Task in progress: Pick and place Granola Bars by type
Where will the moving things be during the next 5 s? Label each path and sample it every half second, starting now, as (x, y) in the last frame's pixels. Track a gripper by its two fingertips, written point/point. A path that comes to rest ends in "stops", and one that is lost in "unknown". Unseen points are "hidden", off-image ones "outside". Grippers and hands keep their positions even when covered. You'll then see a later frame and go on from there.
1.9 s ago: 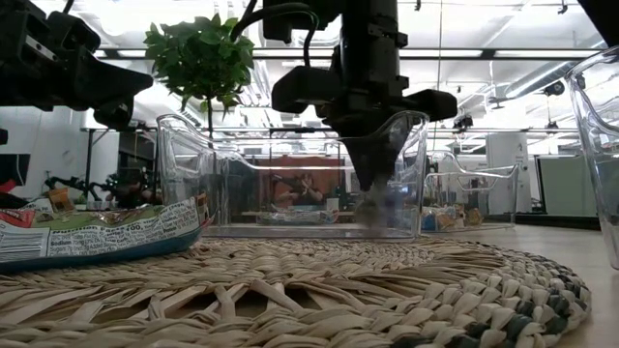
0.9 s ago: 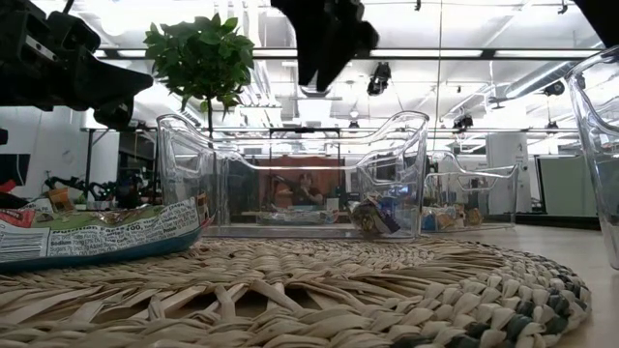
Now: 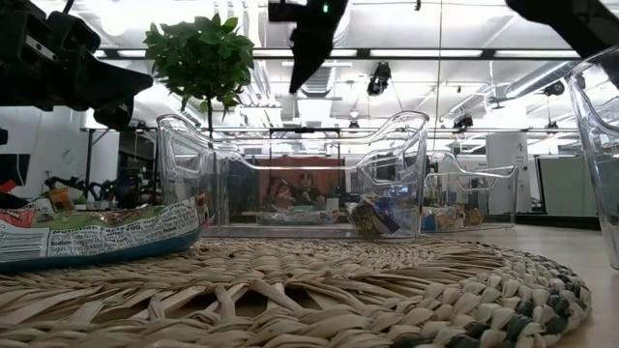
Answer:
blue granola bar: (288, 217) (288, 217) (288, 217) (288, 217) (290, 218) (291, 218) (293, 214) (297, 196) (300, 153) (304, 107) (307, 61)
robot's right gripper: (293, 94)/(295, 89) (303, 147)/(304, 139) (299, 184)/(299, 177) (302, 207)/(301, 199) (304, 215)/(304, 209) (312, 226)/(310, 221) (313, 222)/(313, 220) (313, 197)/(313, 197) (316, 158)/(316, 158) (317, 99)/(317, 100) (319, 45)/(319, 45)

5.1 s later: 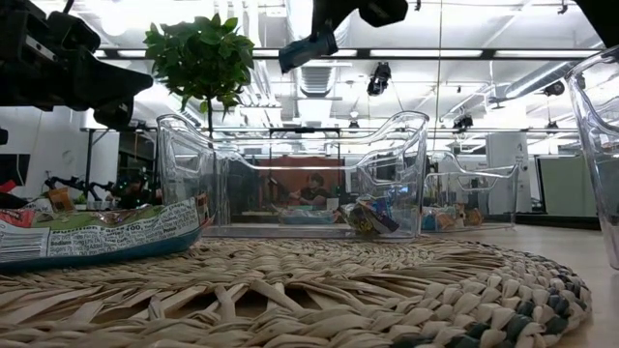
blue granola bar: (308, 52) (298, 111) (304, 160) (329, 193) (341, 212) (335, 217) stops
robot's right gripper: (318, 45)/(318, 45) (296, 95)/(296, 96) (311, 161)/(311, 161) (333, 187)/(334, 187) (339, 197)/(349, 198) (328, 188)/(357, 191) (337, 124)/(359, 129) (346, 57)/(361, 69) (344, 24)/(347, 33) (324, 71)/(324, 67) (328, 128)/(329, 121)

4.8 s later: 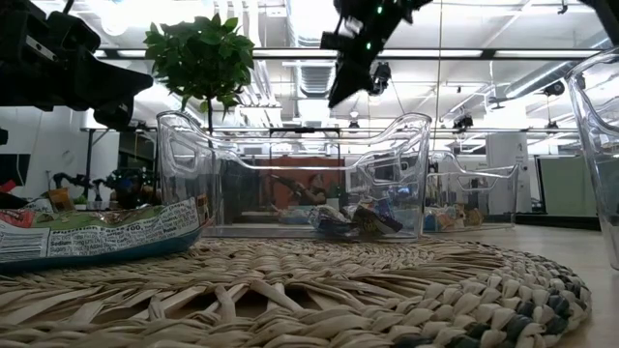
teal granola bar with red end: (308, 216) (308, 216) (308, 216) (308, 216) (308, 216) (309, 215) (309, 215) (318, 180) (327, 145) (337, 107) (357, 66)
robot's right gripper: (328, 107)/(328, 101) (319, 148)/(321, 142) (317, 182)/(317, 179) (317, 206)/(318, 203) (320, 218)/(321, 216) (325, 218)/(325, 218) (322, 219)/(322, 219) (324, 195)/(324, 195) (333, 154)/(333, 154) (348, 97)/(348, 97) (369, 50)/(369, 50)

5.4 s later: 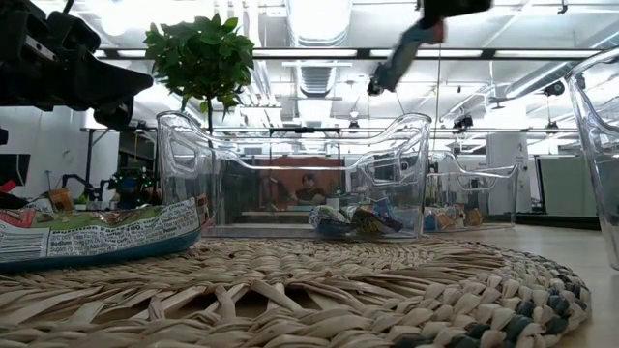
teal granola bar with red end: (406, 53) (532, 59) hidden hidden hidden hidden hidden hidden hidden hidden hidden
robot's right gripper: (429, 31)/(429, 31) (576, 28)/(576, 28) outside outside outside outside outside outside outside (573, 28)/(567, 48) (514, 44)/(516, 62)

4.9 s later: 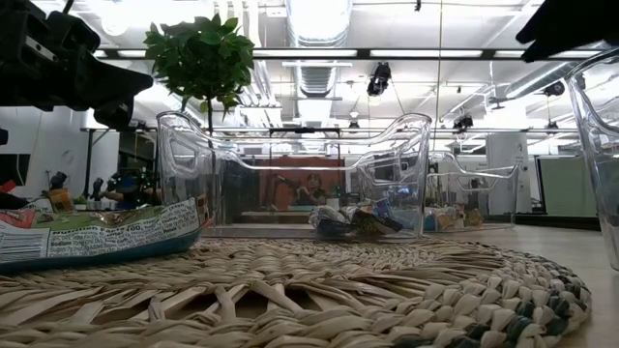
robot's right gripper: (519, 41)/(522, 58) (521, 52)/(511, 73) (532, 76)/(512, 95) (511, 79)/(494, 93) (494, 74)/(485, 89) (498, 43)/(489, 61) (506, 23)/(497, 44) (496, 72)/(501, 85) stops

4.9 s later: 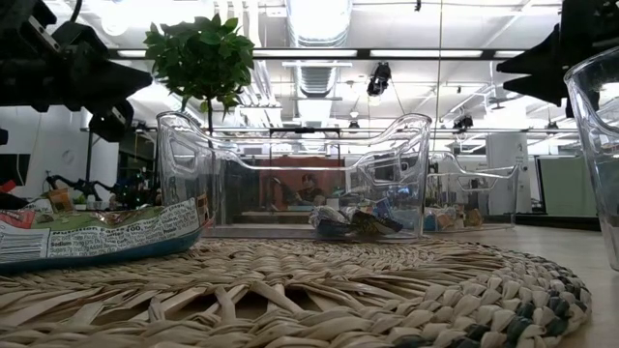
robot's left gripper: (152, 84)/(151, 84) (155, 58)/(146, 42) (151, 23)/(148, 3) outside (193, 35)/(204, 16) (154, 37)/(175, 19) (147, 84)/(178, 76) (156, 107)/(185, 106) (130, 150)/(160, 152) (126, 185)/(157, 184) (131, 205)/(161, 202)

